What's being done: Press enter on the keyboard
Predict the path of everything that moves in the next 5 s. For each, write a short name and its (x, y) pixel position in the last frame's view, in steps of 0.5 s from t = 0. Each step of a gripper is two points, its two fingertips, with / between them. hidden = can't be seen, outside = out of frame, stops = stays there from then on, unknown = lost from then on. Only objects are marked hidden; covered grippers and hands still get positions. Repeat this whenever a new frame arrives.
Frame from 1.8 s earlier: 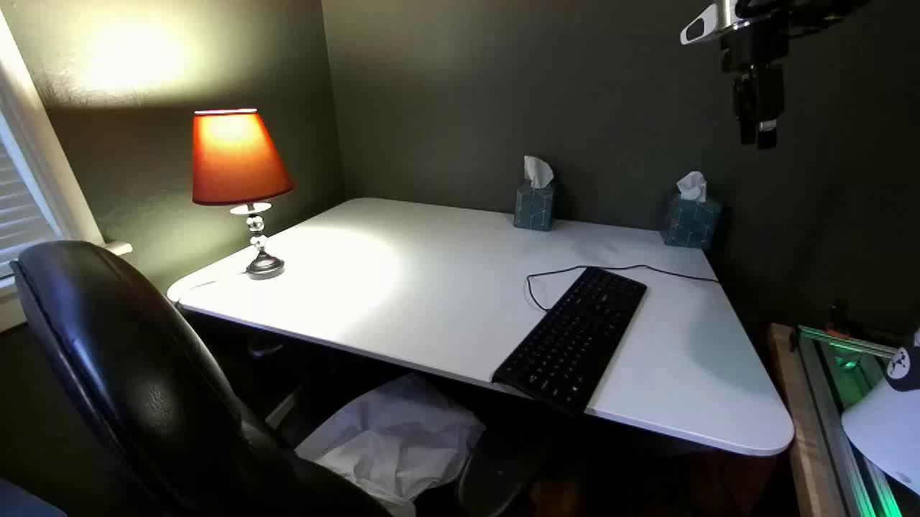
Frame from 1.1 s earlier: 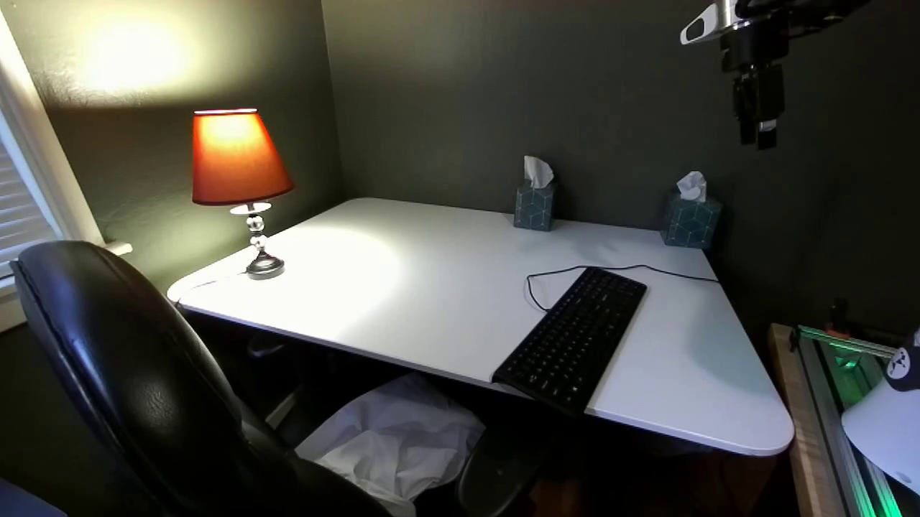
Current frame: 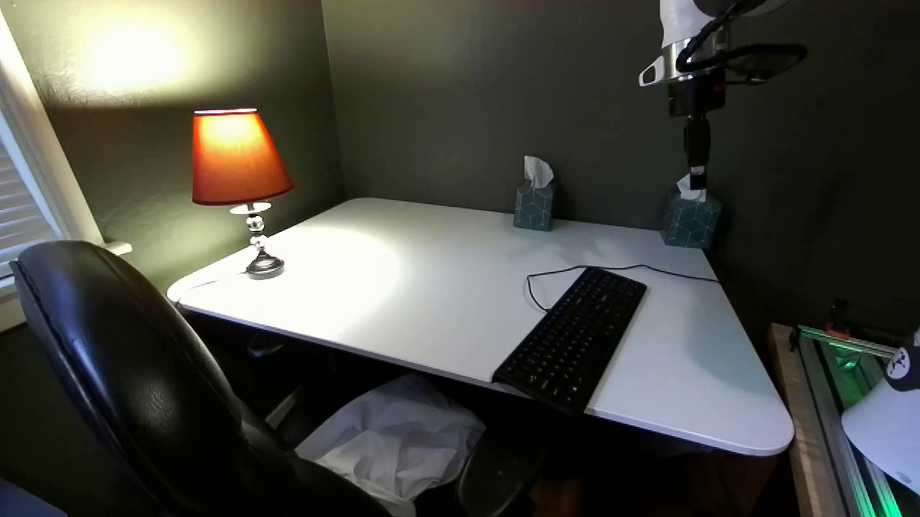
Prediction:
gripper: (697, 179)/(699, 189) (678, 208)/(673, 218) (665, 225)/(655, 235) (659, 237)/(647, 247) (658, 245)/(644, 255) (657, 248)/(642, 259) (656, 251)/(640, 263) (652, 255)/(636, 267) (645, 266)/(635, 275) (638, 273)/(637, 274) (632, 274)/(632, 274)

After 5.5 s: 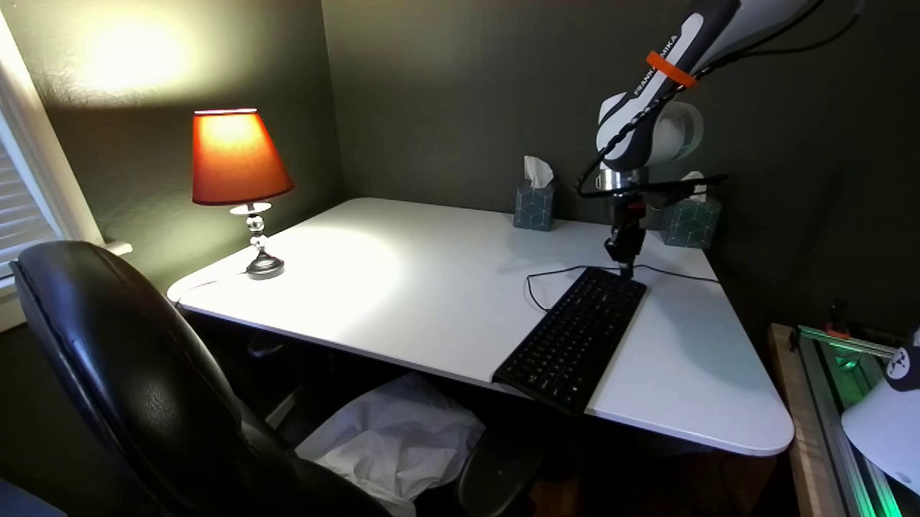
gripper: (627, 277)/(627, 278) (622, 280)/(622, 280) (617, 283)/(617, 283) (613, 285)/(613, 285) (610, 287)/(610, 287) (609, 287)/(609, 287) (609, 287)/(609, 287) (609, 287)/(609, 287) (610, 280)/(608, 280) (621, 270)/(607, 278) (632, 260)/(610, 271)

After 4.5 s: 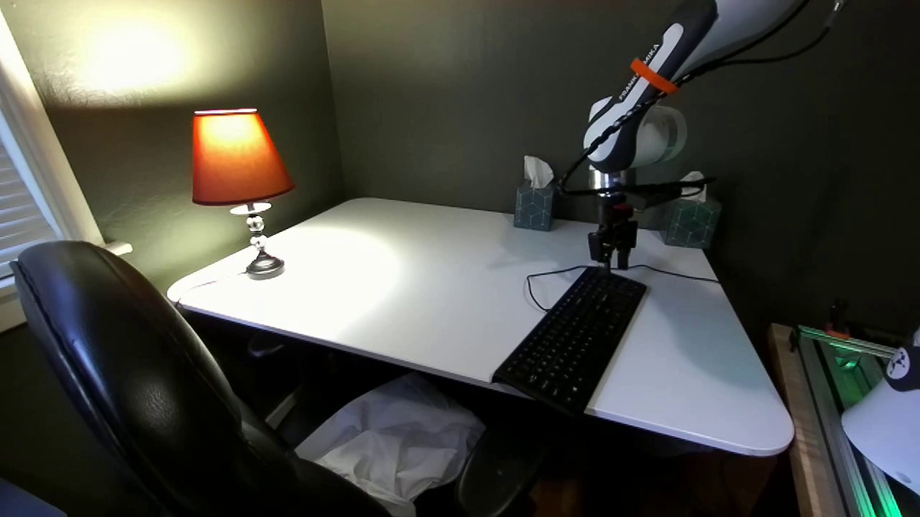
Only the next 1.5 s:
gripper: (622, 269)/(607, 277) (632, 260)/(610, 270) (635, 249)/(613, 260) (642, 236)/(619, 246)

